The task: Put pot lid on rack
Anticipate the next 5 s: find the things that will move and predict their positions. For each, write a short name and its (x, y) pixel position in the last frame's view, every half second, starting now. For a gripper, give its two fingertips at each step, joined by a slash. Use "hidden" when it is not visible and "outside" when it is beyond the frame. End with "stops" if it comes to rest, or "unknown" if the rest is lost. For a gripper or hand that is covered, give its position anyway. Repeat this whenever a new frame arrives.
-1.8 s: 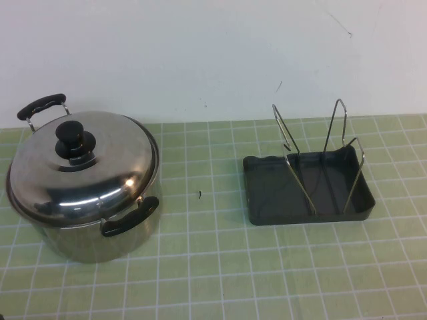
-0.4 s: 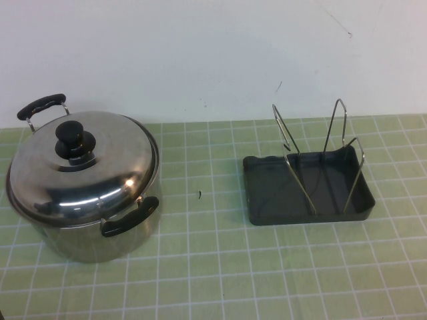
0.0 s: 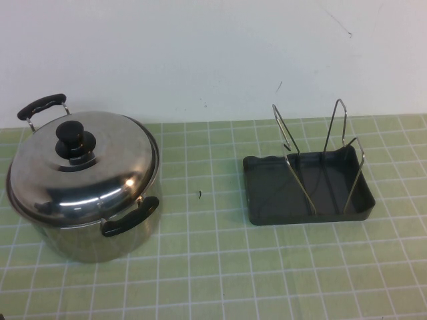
steel pot lid with black knob: (82, 165) (82, 165) (82, 165) (82, 165) (82, 165) (82, 165) (83, 165) (80, 147) (124, 91) (217, 82) (321, 116)
robot's left gripper: outside outside outside outside outside (40, 113)/(86, 118) (69, 114)/(91, 116) (62, 101)/(85, 104) outside outside outside

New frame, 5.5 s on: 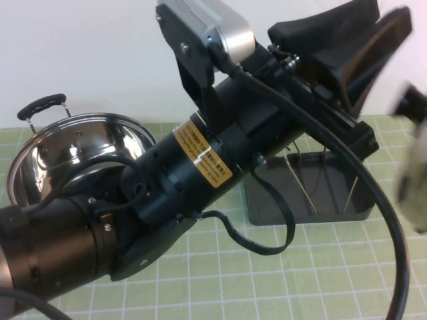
steel pot lid with black knob: (424, 150) (411, 114) (384, 86) (343, 79) (320, 82) (309, 83) (305, 97) (313, 130) (317, 135) stops
robot's left gripper: outside/(419, 4) outside/(322, 1) (193, 112)/(194, 112) (191, 159)/(191, 159) (192, 159)/(192, 159) (188, 164)/(189, 164) (186, 185)/(186, 185) (191, 178)/(191, 178) (155, 174)/(155, 174) outside outside
robot's right gripper: outside outside (411, 46)/(412, 46) (340, 52)/(341, 53) (324, 55)/(325, 55) (324, 25)/(324, 25) (311, 86)/(312, 86) (315, 90)/(324, 92) (347, 52)/(363, 51) outside outside

